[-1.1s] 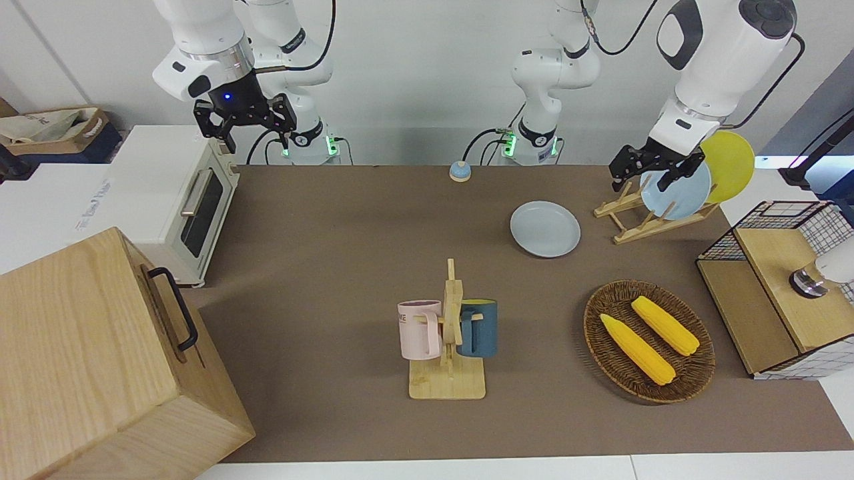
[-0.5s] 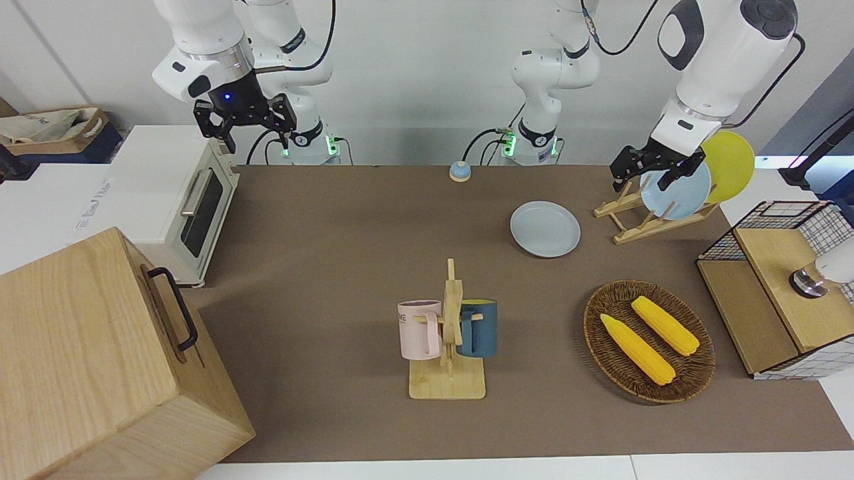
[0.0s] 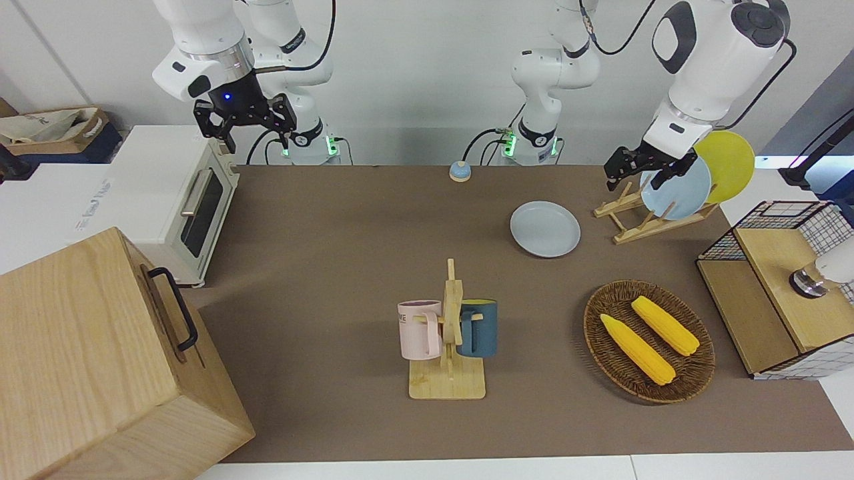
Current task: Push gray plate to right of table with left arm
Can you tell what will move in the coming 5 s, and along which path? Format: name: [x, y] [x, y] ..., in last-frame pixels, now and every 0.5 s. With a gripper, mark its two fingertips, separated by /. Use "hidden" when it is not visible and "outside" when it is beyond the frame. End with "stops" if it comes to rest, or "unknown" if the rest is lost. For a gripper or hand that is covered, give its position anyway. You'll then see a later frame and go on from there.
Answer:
gray plate: [544, 228] [544, 228] [544, 228] [544, 228] [544, 228] [544, 228] [544, 228] [545, 228] [542, 230] [520, 233] [478, 236]
robot's left gripper: [612, 187]/[653, 186] [601, 188]/[639, 186] [584, 188]/[619, 188] [571, 200]/[604, 200] [566, 209]/[597, 208] [563, 223]/[594, 222] [564, 231]/[587, 230] [575, 232]/[577, 232] [575, 232]/[576, 232] [549, 233]/[551, 233] [506, 235]/[507, 235]

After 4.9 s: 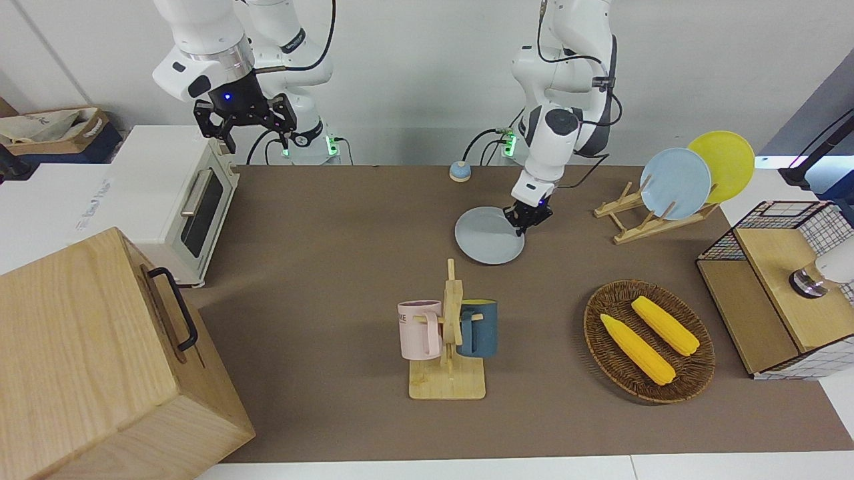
gray plate: [490, 235] [446, 239] [408, 241] [372, 240] [350, 240] [340, 236] stops
robot's left gripper: [518, 234]/[520, 234] [476, 237]/[478, 237] [439, 237]/[441, 237] [402, 236]/[403, 236] [379, 233]/[381, 233] [370, 231]/[376, 230] [363, 231]/[393, 227] [387, 226]/[421, 224] [444, 214]/[480, 213] [517, 195]/[554, 198] [567, 179]/[606, 185]

